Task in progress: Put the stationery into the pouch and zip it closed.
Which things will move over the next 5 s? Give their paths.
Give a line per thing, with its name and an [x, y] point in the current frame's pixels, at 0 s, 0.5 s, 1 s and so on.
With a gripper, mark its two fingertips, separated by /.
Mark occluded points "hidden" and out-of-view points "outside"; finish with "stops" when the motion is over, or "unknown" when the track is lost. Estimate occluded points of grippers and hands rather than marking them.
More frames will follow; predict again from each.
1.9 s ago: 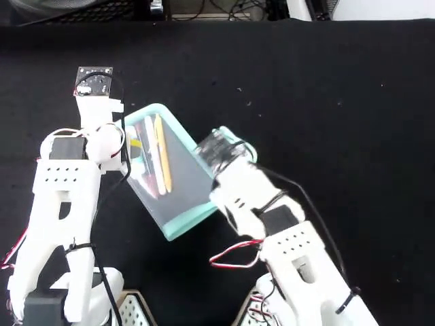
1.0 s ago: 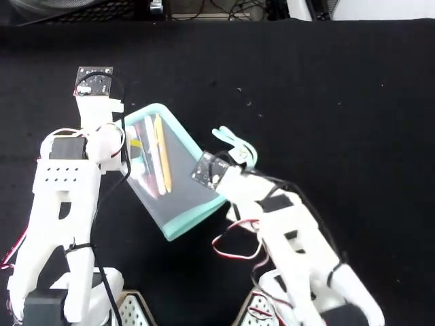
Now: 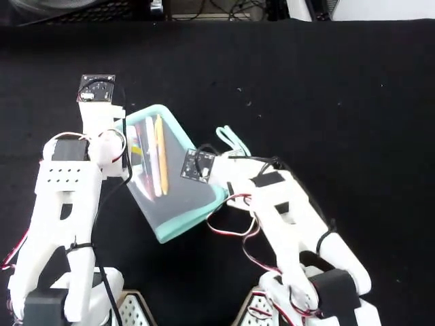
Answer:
clear pouch with mint trim: [167, 172] [165, 173] [165, 173] [165, 173] [165, 173] [161, 159] [155, 135] [151, 114] [149, 125] [147, 150] [143, 152]
yellow pen: [162, 155] [161, 156] [161, 156] [161, 156] [161, 156] [158, 146] [152, 128] [150, 117] [158, 126] hidden hidden
white pen: [154, 156] [153, 157] [153, 157] [153, 157] [153, 157] [150, 148] [145, 131] [144, 120] [154, 129] hidden hidden
black marker with red caps: [145, 162] [144, 162] [144, 162] [144, 162] [144, 162] [143, 152] [141, 135] [144, 124] [156, 132] hidden hidden
left gripper: [110, 151]/[141, 151] [110, 151]/[141, 150] [110, 151]/[141, 150] [110, 151]/[141, 150] [110, 151]/[141, 150] [104, 147]/[129, 146] [95, 140]/[109, 139] [93, 136]/[99, 135] [110, 139]/[116, 138] [108, 134]/[115, 133] [109, 136]/[125, 138]
right gripper: [224, 186]/[230, 173] [227, 200]/[232, 192] [223, 198]/[227, 191] [220, 197]/[224, 189] [217, 195]/[221, 188] [207, 171]/[210, 165] [191, 133]/[195, 127] [174, 97]/[178, 90] [152, 94]/[156, 86] [134, 128]/[138, 117] [135, 138]/[138, 123]

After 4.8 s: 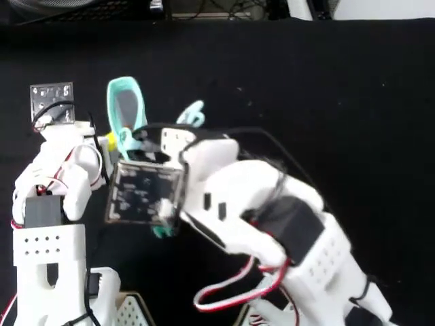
clear pouch with mint trim: [144, 155] [140, 148] [143, 144] [146, 146] [139, 145] [142, 148] [144, 153] [135, 154] [127, 155] [123, 156] [122, 156]
yellow pen: hidden hidden [152, 157] [157, 157] hidden hidden hidden hidden [126, 167] stops
left gripper: [108, 132]/[114, 132] [109, 143]/[140, 147] [104, 145]/[155, 152] [113, 151]/[162, 170] [125, 155]/[171, 186] [125, 152]/[172, 177] [125, 154]/[176, 169] [115, 152]/[166, 165] [106, 150]/[157, 162] [102, 149]/[153, 161] [102, 149]/[153, 161]
right gripper: [129, 149]/[133, 134] [143, 120]/[147, 107] [157, 100]/[162, 88] [154, 117]/[160, 104] [146, 128]/[152, 113] [143, 142]/[149, 127] [142, 160]/[148, 145] [147, 165]/[153, 150] [152, 169]/[158, 155] [156, 185]/[175, 153] [152, 192]/[171, 155]

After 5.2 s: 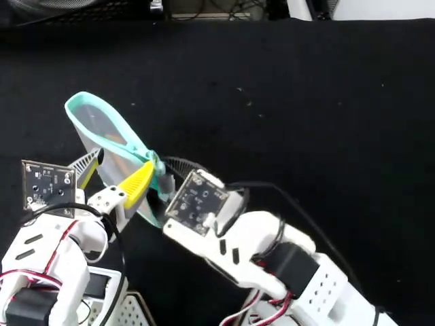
clear pouch with mint trim: [122, 156] [123, 157] [122, 155] [120, 153] [119, 151] [114, 144] [135, 137] [141, 151] [140, 154] [137, 154] [135, 155]
left gripper: [102, 149]/[153, 161] [104, 151]/[155, 162] [104, 150]/[155, 162] [105, 150]/[155, 164] [105, 151]/[155, 165] [85, 143]/[137, 149] [57, 136]/[113, 135] [54, 155]/[115, 154] [70, 157]/[120, 159] [91, 155]/[126, 160] [112, 152]/[133, 161]
right gripper: [148, 190]/[161, 158] [162, 185]/[171, 167] [156, 176]/[163, 160] [145, 168]/[151, 151] [135, 160]/[140, 142] [134, 157]/[138, 141] [134, 160]/[140, 144] [129, 158]/[134, 142] stops

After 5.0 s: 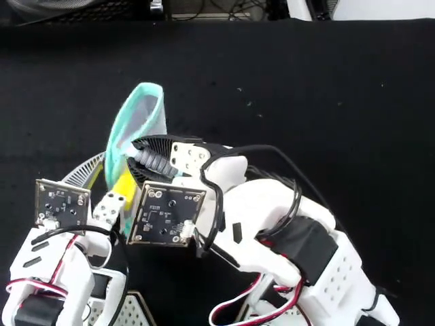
clear pouch with mint trim: [135, 155] [129, 155] [132, 153] [139, 153] [137, 152] [135, 151] [135, 150] [136, 148] stops
yellow pen: hidden [134, 175] [140, 170] [146, 170] [145, 167] [144, 167] [144, 167] [145, 165] stops
left gripper: [112, 152]/[133, 161] [111, 152]/[121, 155] [118, 149]/[126, 155] [126, 149]/[134, 157] [123, 148]/[130, 153] [120, 146]/[127, 149] stops
right gripper: [128, 158]/[133, 142] [138, 144]/[145, 130] [156, 141]/[165, 129] [176, 135]/[189, 123] [167, 114]/[180, 103] [146, 89]/[159, 78] [144, 76]/[156, 66] [151, 68]/[164, 58] [161, 61]/[174, 51] [171, 58]/[186, 47] [182, 67]/[207, 52]

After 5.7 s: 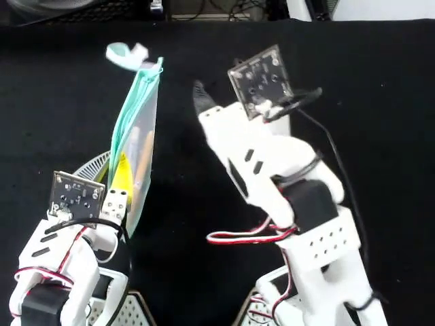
clear pouch with mint trim: [135, 147] [82, 153] [85, 144] [124, 160] [156, 171] [175, 179] stops
yellow pen: [143, 164] [97, 170] hidden hidden hidden [162, 195] stops
white pen: [133, 160] [79, 164] hidden hidden hidden [203, 187] stops
black marker with red caps: [137, 165] [88, 170] hidden hidden hidden [184, 184] stops
left gripper: [117, 150]/[123, 152] [61, 145]/[69, 147] [95, 134]/[102, 135] [169, 131]/[175, 133] [165, 109]/[187, 112] [131, 115]/[154, 118] [91, 164]/[100, 165] [104, 198]/[110, 199] [107, 204]/[112, 205] stops
right gripper: [197, 81]/[236, 60] [251, 138]/[257, 137] [252, 143]/[258, 142] [255, 145]/[261, 145] [255, 145]/[261, 145] [253, 146]/[259, 146] [251, 148]/[257, 147] [250, 149]/[256, 148] [255, 162]/[261, 161] [263, 170]/[269, 169] [269, 179]/[275, 178]

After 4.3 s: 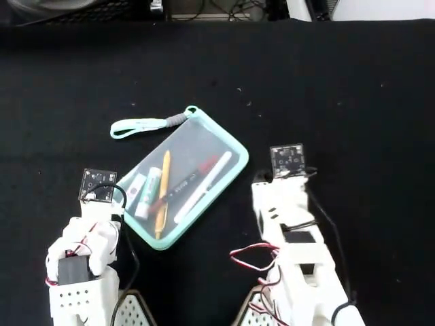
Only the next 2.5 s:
left gripper: [109, 206]/[114, 207] [109, 206]/[114, 207] [109, 206]/[114, 207] [103, 204]/[108, 204] stops
right gripper: [259, 172]/[265, 170] [269, 166]/[275, 166] [269, 197]/[275, 196] [274, 212]/[280, 210] [275, 217]/[281, 216] [275, 217]/[281, 216]

